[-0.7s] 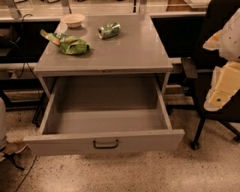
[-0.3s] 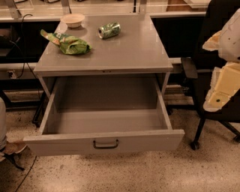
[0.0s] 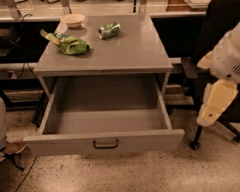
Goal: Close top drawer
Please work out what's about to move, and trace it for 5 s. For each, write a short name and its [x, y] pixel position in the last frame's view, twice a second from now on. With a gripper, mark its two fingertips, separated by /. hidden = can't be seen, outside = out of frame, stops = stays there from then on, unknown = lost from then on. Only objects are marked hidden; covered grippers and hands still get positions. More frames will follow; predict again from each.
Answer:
grey drawer with black handle: [105, 114] [105, 114] [105, 114] [105, 114] [105, 114] [106, 105] [106, 105] [106, 103] [106, 97] [106, 91] [106, 88]
robot gripper with yellow fingers: [198, 66]/[201, 123] [183, 102]/[183, 143] [174, 119]/[171, 149] [167, 125]/[162, 149] [157, 129]/[151, 148] [149, 128]/[144, 143] [146, 126]/[141, 140] [142, 121]/[137, 135] [139, 114]/[134, 127] [136, 107]/[131, 118] [133, 99]/[128, 109]

